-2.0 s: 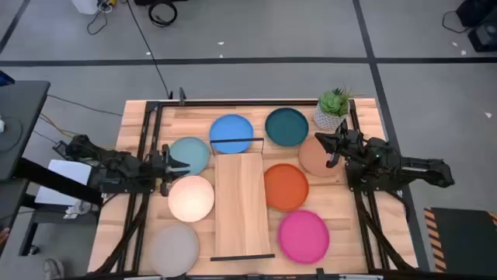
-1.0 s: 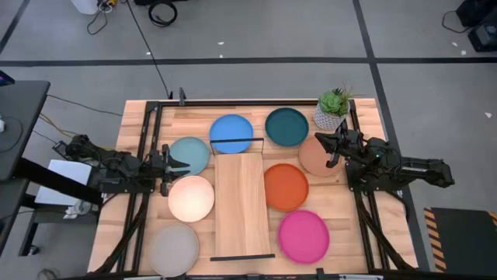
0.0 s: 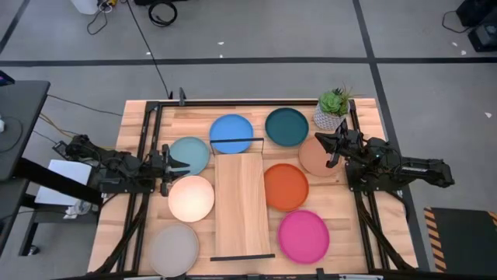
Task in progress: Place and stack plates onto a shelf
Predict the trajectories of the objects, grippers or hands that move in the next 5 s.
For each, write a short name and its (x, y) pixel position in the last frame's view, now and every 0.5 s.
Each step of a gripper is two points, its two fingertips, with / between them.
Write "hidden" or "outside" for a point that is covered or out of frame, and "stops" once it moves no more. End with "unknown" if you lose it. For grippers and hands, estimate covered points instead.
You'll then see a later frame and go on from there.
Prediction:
dark teal plate: (287, 127) (287, 127) (287, 127) (287, 127) (287, 127) (287, 127) (287, 127) (287, 126) (286, 124) (283, 114) (276, 110)
robot's left gripper: (190, 166)/(190, 171) (190, 166)/(190, 171) (188, 161)/(188, 166) (185, 156)/(185, 161) (185, 156)/(185, 161) (182, 146)/(183, 151) (178, 145)/(179, 151) (177, 144)/(178, 150) (177, 144)/(179, 150) (177, 144)/(179, 150) (177, 141)/(179, 146)
robot's right gripper: (315, 134)/(315, 133) (315, 134)/(315, 133) (315, 134)/(315, 133) (315, 134)/(315, 133) (316, 133)/(316, 132) (316, 127)/(316, 126) (301, 142)/(302, 139) (287, 149)/(289, 140) (291, 145)/(292, 142) (289, 140)/(289, 139) (277, 135)/(277, 134)

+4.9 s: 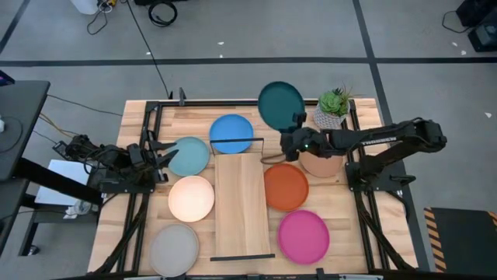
dark teal plate: (281, 106) (260, 145) (245, 175) (239, 178) (237, 173) stops
orange plate: (285, 187) (285, 187) (285, 187) (285, 187) (285, 187) (285, 187) (285, 187) (285, 187) (285, 187) (286, 185) (280, 175)
robot's left gripper: (177, 143)/(179, 149) (175, 134)/(177, 138) (176, 135)/(178, 139) (179, 138)/(182, 143) (184, 144)/(186, 149) (192, 151)/(195, 157) stops
robot's right gripper: (279, 131)/(280, 131) (270, 169)/(269, 168) (261, 199)/(261, 198) (250, 193)/(250, 193) (252, 189)/(250, 186) (263, 186)/(260, 180) (291, 179)/(291, 172) (305, 185)/(305, 178) (309, 200)/(307, 195) (307, 198)/(305, 195) (303, 192)/(303, 191)

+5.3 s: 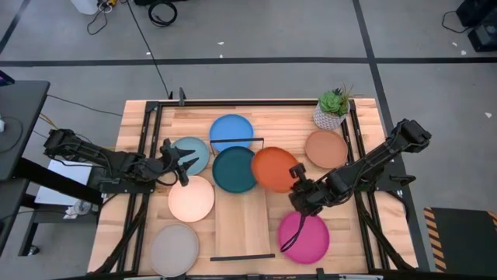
orange plate: (276, 170) (245, 167) (242, 167) (240, 168) stops
light teal plate: (188, 156) (188, 156) (188, 156) (188, 156) (188, 155) (186, 151) (185, 147) (192, 133) (215, 146) (232, 199) (235, 214)
robot's left gripper: (196, 151)/(199, 157) (197, 152)/(200, 158) (198, 155)/(201, 161) (197, 154)/(200, 160) (199, 158)/(202, 163) (201, 161)/(205, 168) (201, 165)/(203, 167) (199, 144)/(199, 144) (220, 172)/(220, 173) (215, 217)/(215, 217) (216, 231)/(215, 232)
robot's right gripper: (292, 189)/(291, 188) (265, 182)/(264, 181) (261, 177)/(258, 174) (261, 182)/(258, 178) (276, 174)/(275, 169) (280, 176)/(279, 171) (281, 177)/(280, 172) (281, 177)/(280, 172) (292, 170)/(291, 164) (295, 163)/(296, 158) (295, 163)/(296, 158)

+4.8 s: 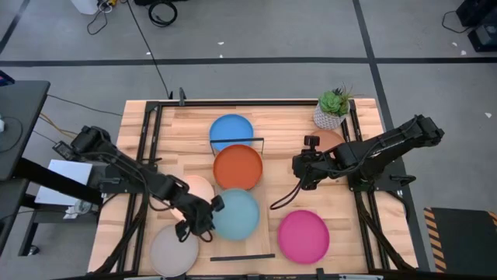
cream plate: (191, 198) (191, 198) (191, 198) (191, 198) (192, 192) (198, 191) (233, 208) (242, 218) stops
robot's left gripper: (214, 228)/(214, 229) (222, 230)/(219, 233) (207, 219)/(206, 225) (203, 215)/(203, 221) (192, 212)/(192, 212) (193, 210)/(193, 210) (214, 223)/(214, 223) (222, 230)/(220, 231) (211, 221)/(208, 227) (191, 226)/(189, 233) (188, 227)/(187, 231)
robot's right gripper: (296, 163)/(296, 157) (295, 163)/(295, 158) (294, 163)/(294, 158) (291, 162)/(291, 157) (291, 162)/(291, 156) (291, 162)/(291, 156) (290, 162)/(291, 156) (290, 163)/(291, 157) (290, 167)/(290, 161) (286, 173)/(286, 168) (286, 173)/(286, 168)

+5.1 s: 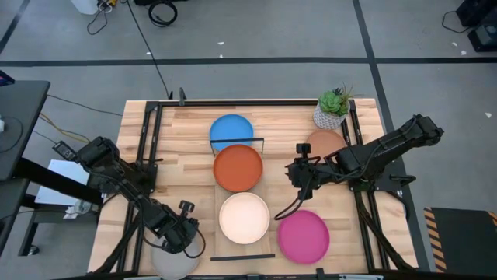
grey plate: (175, 254) (177, 232) (217, 205) (241, 215) stops
robot's left gripper: (186, 230)/(186, 230) (182, 207)/(182, 207) (208, 183)/(208, 183) (232, 190)/(232, 190) (234, 192)/(235, 196) (227, 196)/(226, 201) (221, 204)/(221, 210) (218, 200)/(218, 205) (209, 185)/(209, 190) (198, 177)/(199, 183) (196, 181)/(197, 186)
robot's right gripper: (286, 173)/(286, 168) (286, 173)/(286, 168) (286, 173)/(286, 168) (286, 174)/(285, 168) (286, 174)/(286, 169) (293, 183)/(293, 178) (289, 186)/(289, 180) (292, 186)/(292, 181) (287, 182)/(287, 177) (311, 165)/(313, 159) (316, 169)/(320, 163)

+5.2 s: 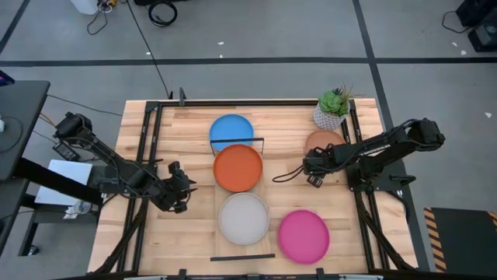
peach plate: (326, 149) (305, 157) (269, 183) (247, 205) (244, 215) stops
magenta plate: (304, 236) (304, 236) (304, 236) (304, 236) (304, 236) (304, 236) (304, 236) (303, 235) (301, 228) (298, 222) (296, 216)
robot's left gripper: (196, 183)/(197, 188) (204, 192)/(204, 197) (205, 192)/(206, 198) (206, 192)/(206, 197) (206, 191)/(207, 196) (206, 192)/(206, 198) (204, 190)/(205, 195) (197, 172)/(199, 176) (199, 171)/(200, 176) (200, 172)/(201, 177) (211, 174)/(211, 180)
robot's right gripper: (316, 169)/(319, 164) (303, 178)/(303, 178) (276, 200)/(276, 199) (261, 229)/(260, 228) (262, 238)/(261, 237) (267, 239)/(263, 234) (267, 221)/(265, 216) (278, 210)/(277, 204) (292, 214)/(291, 207) (297, 217)/(297, 216) (300, 185)/(300, 185)

